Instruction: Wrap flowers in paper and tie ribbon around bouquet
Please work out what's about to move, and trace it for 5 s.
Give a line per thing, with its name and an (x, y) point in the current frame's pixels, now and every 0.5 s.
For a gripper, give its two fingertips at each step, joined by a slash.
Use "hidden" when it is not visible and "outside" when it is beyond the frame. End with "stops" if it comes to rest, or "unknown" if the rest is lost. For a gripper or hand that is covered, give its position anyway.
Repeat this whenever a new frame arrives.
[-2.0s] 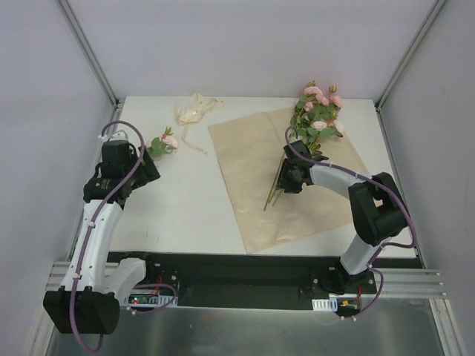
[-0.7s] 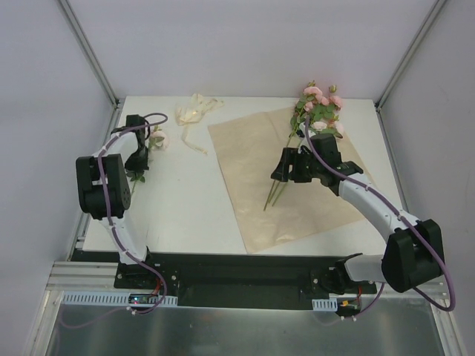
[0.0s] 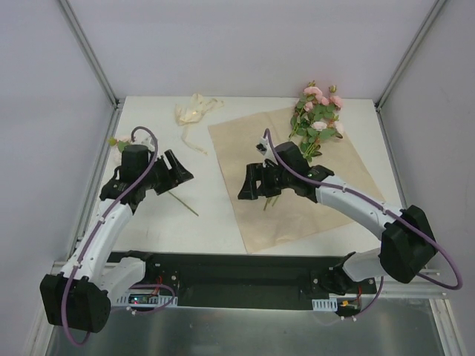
single pale pink rose stem: (144, 168) (144, 169) (144, 168) (145, 166) (147, 165) (182, 160) (227, 169) (233, 165) (248, 162) (307, 143) (309, 134)
robot's left gripper: (177, 182)/(191, 175) (153, 197)/(162, 181) (155, 195)/(160, 182) (157, 190)/(164, 176) (160, 181)/(163, 171) (182, 173)/(182, 172) (235, 194)/(236, 194) (242, 192)/(243, 191) (247, 190)/(249, 190) (222, 178)/(236, 177) (218, 200)/(232, 199)
robot's right gripper: (239, 196)/(255, 193) (248, 195)/(265, 193) (254, 198)/(272, 195) (255, 200)/(272, 198) (254, 201)/(271, 198) (247, 208)/(266, 204) (233, 205)/(247, 202) (241, 204)/(241, 204) (241, 202)/(242, 202) (290, 166)/(290, 166) (291, 158)/(291, 158)

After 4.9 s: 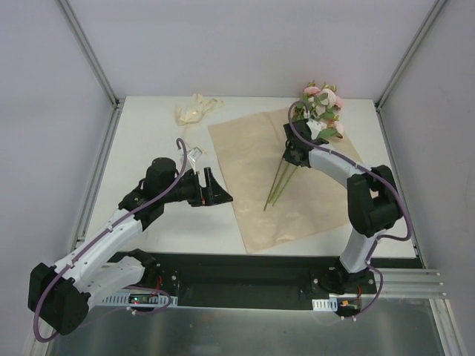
tan and peach wrapping paper: (292, 176) (292, 176) (292, 176) (292, 176) (292, 176) (292, 176) (292, 174) (292, 173) (291, 171) (290, 167) (289, 163)
robot's left gripper: (219, 198)/(232, 198) (217, 208)/(229, 208) (219, 218)/(232, 214) (231, 235)/(240, 233) (246, 247)/(253, 244) (256, 245)/(256, 245) (262, 233)/(262, 233) (262, 227)/(262, 227) (263, 220)/(263, 219) (240, 210)/(247, 205) (228, 217)/(236, 215)
robot's right gripper: (291, 158)/(291, 158) (287, 156)/(291, 158) (282, 159)/(298, 163) (268, 226)/(286, 223) (274, 218)/(292, 215) (273, 231)/(290, 227) (262, 240)/(277, 226) (261, 234)/(267, 228) (265, 225)/(265, 225) (263, 207)/(263, 207) (259, 184)/(259, 184)

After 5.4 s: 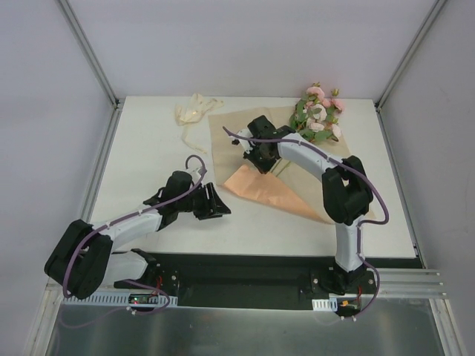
robot's left gripper: (223, 214)/(230, 211) (233, 198)/(238, 195) (243, 182)/(243, 182) (237, 178)/(237, 178) (237, 178)/(237, 178) (238, 177)/(238, 177) (240, 174)/(240, 174) (241, 176)/(241, 176) (241, 174)/(244, 172) (241, 170)/(243, 169) (231, 176)/(231, 176)
robot's right gripper: (262, 172)/(262, 172) (264, 165)/(264, 165) (263, 166)/(263, 166) (260, 166)/(267, 160) (257, 189)/(261, 189) (278, 202)/(280, 203) (276, 194)/(288, 196) (268, 178)/(285, 175) (266, 168)/(266, 168) (270, 168)/(270, 168) (271, 166)/(271, 166)

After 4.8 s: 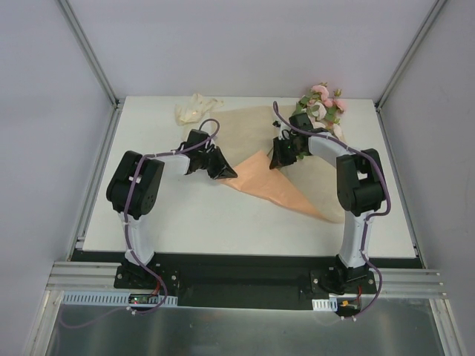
robot's left gripper: (237, 174)/(237, 174) (228, 178)/(228, 178) (228, 178)/(228, 178) (228, 179)/(228, 178) (227, 179)/(227, 179) (227, 180)/(228, 179) (227, 180)/(227, 180) (228, 179)/(228, 179) (228, 179)/(228, 179) (228, 179)/(228, 179) (231, 174)/(237, 171)
robot's right gripper: (271, 168)/(271, 168) (272, 165)/(274, 165) (270, 161)/(277, 161) (267, 191)/(267, 191) (284, 203)/(284, 203) (304, 213)/(304, 213) (320, 222)/(320, 222) (279, 176)/(287, 179) (266, 199)/(266, 199) (283, 197)/(283, 197) (285, 201)/(285, 201)

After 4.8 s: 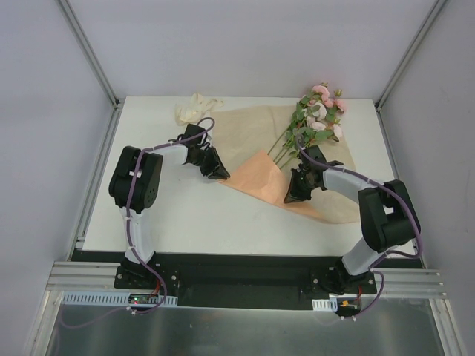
single pale pink rose stem: (304, 134) (306, 136) (308, 138) (310, 140) stops
tan and peach wrapping paper: (289, 159) (292, 161) (294, 163) (297, 165) (297, 167) stops
robot's left gripper: (228, 177)/(230, 176) (252, 171)/(253, 170) (253, 178)/(254, 178) (264, 194)/(264, 194) (264, 196)/(264, 196) (263, 197)/(263, 197) (263, 197)/(263, 197) (252, 199)/(259, 193) (229, 212)/(235, 205) (235, 205)/(238, 202) (238, 203)/(238, 203)
robot's right gripper: (285, 201)/(285, 201) (288, 199)/(288, 199) (294, 199)/(294, 199) (310, 202)/(311, 202) (284, 205)/(284, 205) (278, 202)/(280, 202) (265, 189)/(265, 189) stops

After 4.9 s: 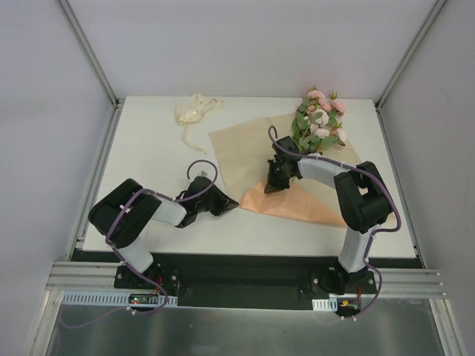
tan and peach wrapping paper: (298, 169) (304, 167) (313, 169) (323, 171) (325, 171) (328, 172) (329, 173) (330, 173) (332, 174) stops
robot's left gripper: (237, 203)/(237, 203) (257, 193)/(257, 193) (269, 199)/(269, 199) (264, 205)/(264, 205) (276, 208)/(276, 208) (286, 211)/(286, 211) (289, 213)/(289, 213) (285, 212)/(291, 213) (282, 214)/(282, 214) stops
robot's right gripper: (266, 192)/(266, 192) (265, 192)/(265, 192) (266, 192)/(266, 192) (267, 192)/(267, 192) (275, 194)/(275, 194) (305, 197)/(306, 198) (291, 196)/(304, 203) (302, 201)/(302, 202) (306, 205)/(307, 205) (303, 205)/(315, 207) (293, 216)/(294, 216)

